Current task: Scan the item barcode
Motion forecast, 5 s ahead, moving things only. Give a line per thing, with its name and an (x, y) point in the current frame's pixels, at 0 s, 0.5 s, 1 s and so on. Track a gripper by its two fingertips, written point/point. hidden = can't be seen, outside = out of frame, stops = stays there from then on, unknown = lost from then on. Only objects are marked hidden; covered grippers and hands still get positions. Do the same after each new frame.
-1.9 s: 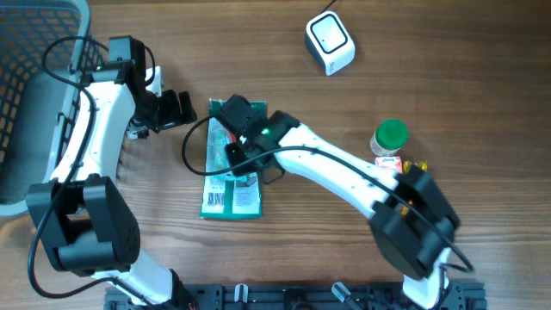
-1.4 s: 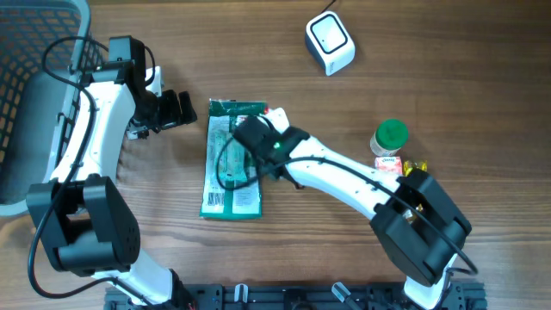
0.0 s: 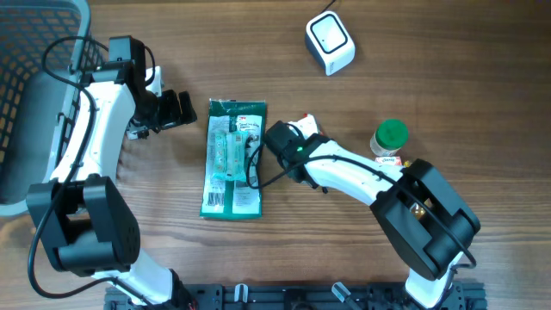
red stick sachet: (315, 143) hidden (315, 145) hidden hidden hidden hidden (294, 147) (299, 151) (314, 159) (328, 168)
robot's right gripper: (319, 161)/(333, 154) (307, 163)/(321, 158) (335, 136)/(336, 136) (328, 156)/(330, 156) (304, 168)/(308, 168) (266, 170)/(270, 170) (272, 142)/(275, 142) (280, 120)/(282, 119) (278, 123)/(280, 123) (307, 149)/(312, 148) (321, 161)/(326, 161)

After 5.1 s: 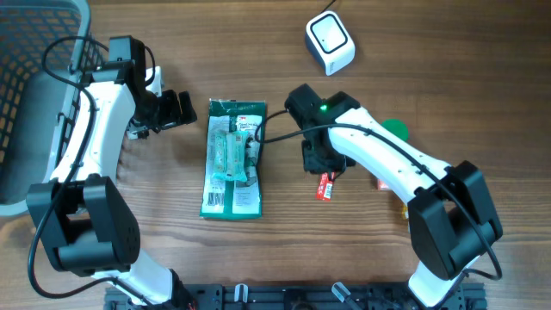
red stick sachet: (331, 170) (321, 165) (312, 160) (307, 152) (307, 152) (307, 161) (302, 165) stops
robot's right gripper: (325, 169)/(330, 168) (331, 198)/(335, 198) (304, 173)/(310, 174) (297, 133)/(303, 133) (327, 132)/(334, 133) (332, 169)/(341, 171) (320, 165)/(328, 165) (307, 179)/(318, 174) (307, 177)/(324, 169) (308, 179)/(325, 169) (309, 185)/(328, 174)

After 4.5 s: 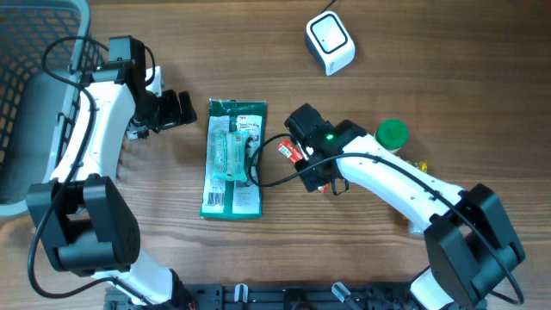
robot's right gripper: (308, 179)/(325, 169) (309, 185)/(328, 174) (311, 185)/(325, 176) (311, 186)/(323, 178) (307, 183)/(321, 174) (295, 183)/(319, 169) (303, 185)/(323, 173) (309, 186)/(328, 175) (310, 189)/(326, 180) (306, 179)/(317, 172) (309, 183)/(320, 177)

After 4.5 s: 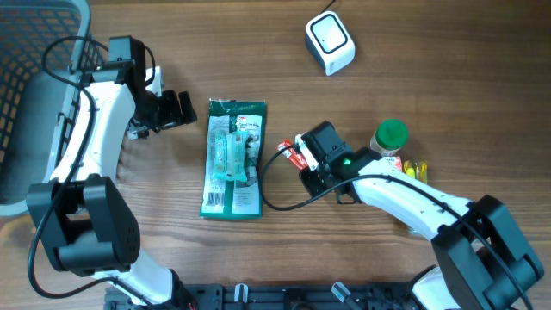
red stick sachet: (302, 166) (302, 167) (302, 167) (303, 167) (305, 168) (302, 163) (299, 145) (294, 136) (290, 135) (293, 114) (299, 75)
robot's right gripper: (306, 179)/(317, 172) (309, 183)/(320, 177) (309, 180)/(314, 177) (310, 184)/(318, 179) (318, 182)/(322, 179) (316, 175)/(316, 175) (313, 158)/(314, 158) (331, 132)/(332, 132) (303, 155)/(303, 154) (313, 143)/(314, 143) (319, 90)/(319, 89)

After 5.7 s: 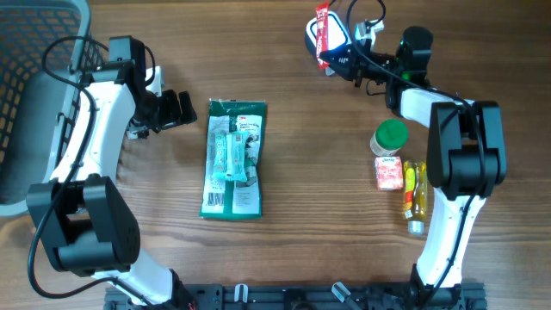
red stick sachet: (322, 36) (328, 36) (342, 69) (363, 125) (357, 150) (356, 160) stops
small mint-green packet: (231, 156) (231, 156) (231, 156) (231, 156) (231, 156) (231, 156) (231, 156) (231, 156) (229, 156) (273, 175) (284, 181)
robot's left gripper: (156, 130)/(195, 118) (156, 130)/(195, 118) (156, 131)/(194, 118) (156, 131)/(195, 118) (156, 131)/(195, 118) (156, 131)/(195, 118) (156, 130)/(195, 118) (170, 128)/(206, 114) (171, 128)/(206, 114) (184, 128)/(217, 115) (218, 137)/(248, 129)
robot's right gripper: (321, 57)/(321, 58) (323, 60)/(323, 61) (339, 42)/(339, 42) (365, 143)/(366, 143) (365, 166)/(371, 167) (350, 148)/(373, 153) (274, 131)/(303, 134) (243, 147)/(255, 146) (236, 162)/(238, 162) (275, 176)/(277, 171) (289, 153)/(307, 141)

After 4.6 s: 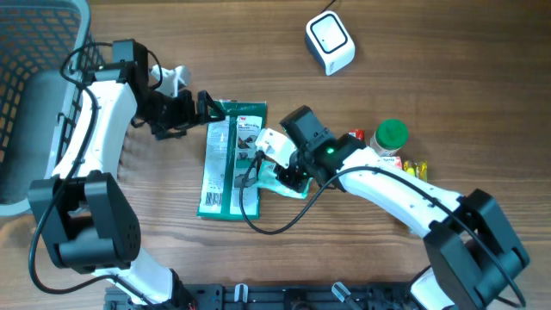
small mint-green packet: (282, 179) (285, 181) (287, 182) (287, 182) (287, 182) (284, 180) (283, 180) (282, 161) hidden (330, 36) hidden
robot's left gripper: (193, 130)/(223, 118) (233, 137)/(248, 134) (270, 173)/(271, 173) (271, 184)/(273, 184) (271, 184)/(273, 184) (270, 184)/(272, 184) (205, 129)/(225, 123) (177, 130)/(217, 118) stops
robot's right gripper: (276, 171)/(277, 167) (294, 154)/(319, 142) (300, 174)/(322, 175) (300, 181)/(319, 186) (295, 179)/(306, 183) (295, 180)/(298, 181) (295, 180)/(298, 180) (299, 137)/(302, 137) (340, 39)/(345, 36) (340, 23)/(343, 20) (326, 47)/(329, 44)

